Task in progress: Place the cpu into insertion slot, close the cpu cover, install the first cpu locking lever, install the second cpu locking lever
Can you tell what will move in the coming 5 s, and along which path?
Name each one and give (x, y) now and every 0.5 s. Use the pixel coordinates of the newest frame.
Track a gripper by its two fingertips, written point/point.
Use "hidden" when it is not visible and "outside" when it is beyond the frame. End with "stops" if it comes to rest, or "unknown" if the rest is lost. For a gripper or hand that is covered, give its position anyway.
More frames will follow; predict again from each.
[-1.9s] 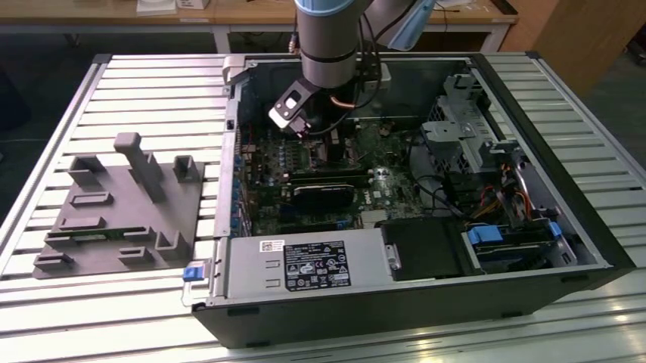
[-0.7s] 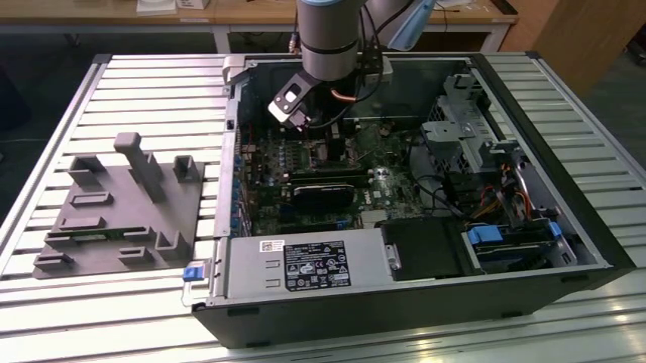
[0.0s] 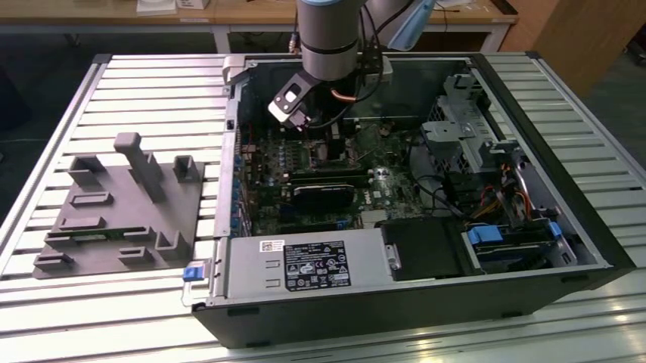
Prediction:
gripper: (334, 164)/(331, 144) (333, 160)/(331, 148) (333, 156)/(332, 153) stops

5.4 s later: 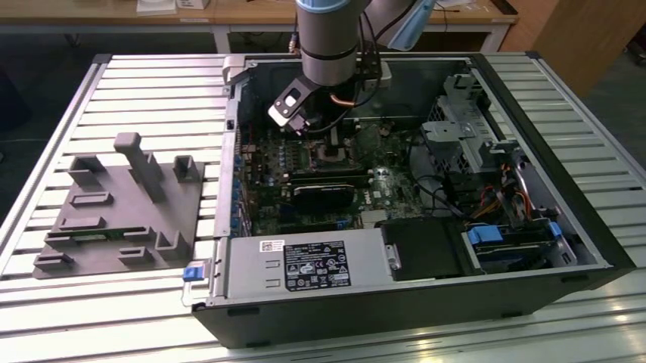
gripper: (332, 158)/(332, 158) (332, 156)/(332, 156) (333, 152)/(333, 152) (333, 148)/(333, 148) (334, 144)/(334, 144) (335, 139)/(335, 138) stops

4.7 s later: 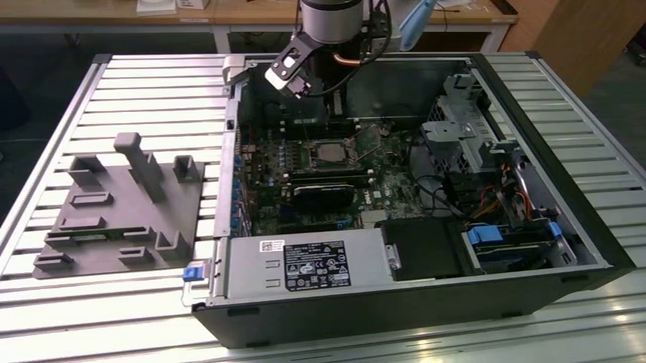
gripper: (335, 134)/(335, 134) (336, 134)/(336, 134) (337, 134)/(337, 134) (340, 134)/(340, 134) (343, 134)/(343, 134) (347, 134)/(347, 133) (351, 133)/(351, 133) (354, 133)/(354, 133) (356, 133)/(356, 133) (359, 133)/(359, 133) (363, 133)/(363, 132)

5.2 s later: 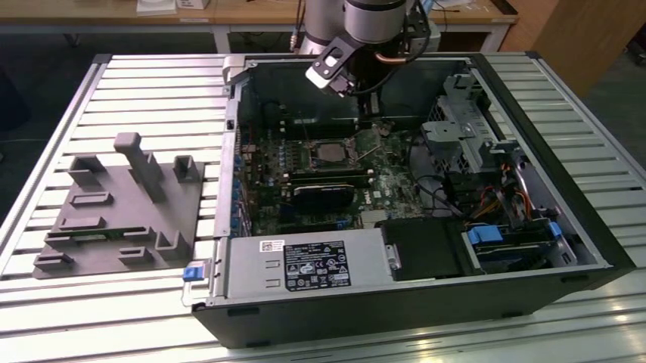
gripper: (365, 133)/(365, 132) (369, 132)/(369, 132) (373, 132)/(373, 132) (377, 132)/(377, 132) (382, 132)/(382, 132) (388, 132)/(388, 132) (390, 133)/(390, 133) (389, 136)/(389, 136) (389, 138)/(389, 138) stops

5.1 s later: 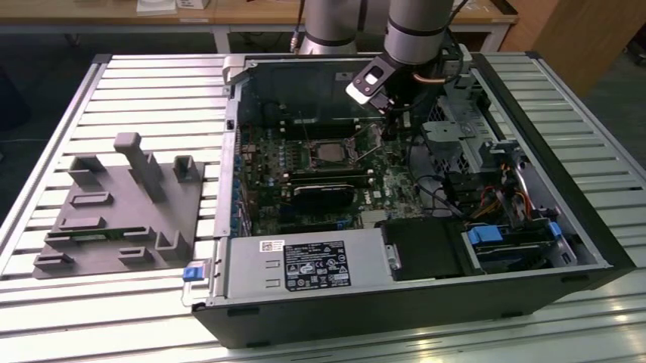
metal CPU socket cover: (367, 142) (367, 142) (367, 142) (367, 142) (367, 141) (365, 141) (363, 140) (361, 140) (359, 139) (357, 139) (354, 138)
gripper: (389, 143)/(388, 143) (388, 143)/(388, 143) (387, 143)/(387, 143) (385, 143)/(385, 143) (383, 144)/(383, 143) (381, 144)/(381, 143) (378, 144)/(378, 144) (375, 144)/(375, 144) (371, 144)/(371, 144) (367, 145)/(367, 144) (364, 145)/(364, 145)

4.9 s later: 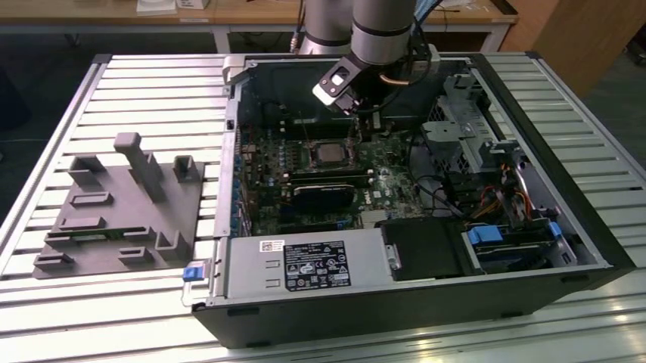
metal CPU socket cover: (354, 138) (352, 138) (350, 138) (349, 139) (347, 139) (345, 139) (342, 141) (340, 142) (338, 144) stops
gripper: (364, 145)/(364, 145) (362, 145)/(362, 145) (359, 145)/(359, 145) (356, 145)/(356, 145) (353, 145)/(353, 145) (351, 146)/(350, 145) (348, 146)/(348, 146) (344, 146)/(344, 146) (341, 147)/(341, 147) (338, 148)/(338, 148) (335, 149)/(335, 149)

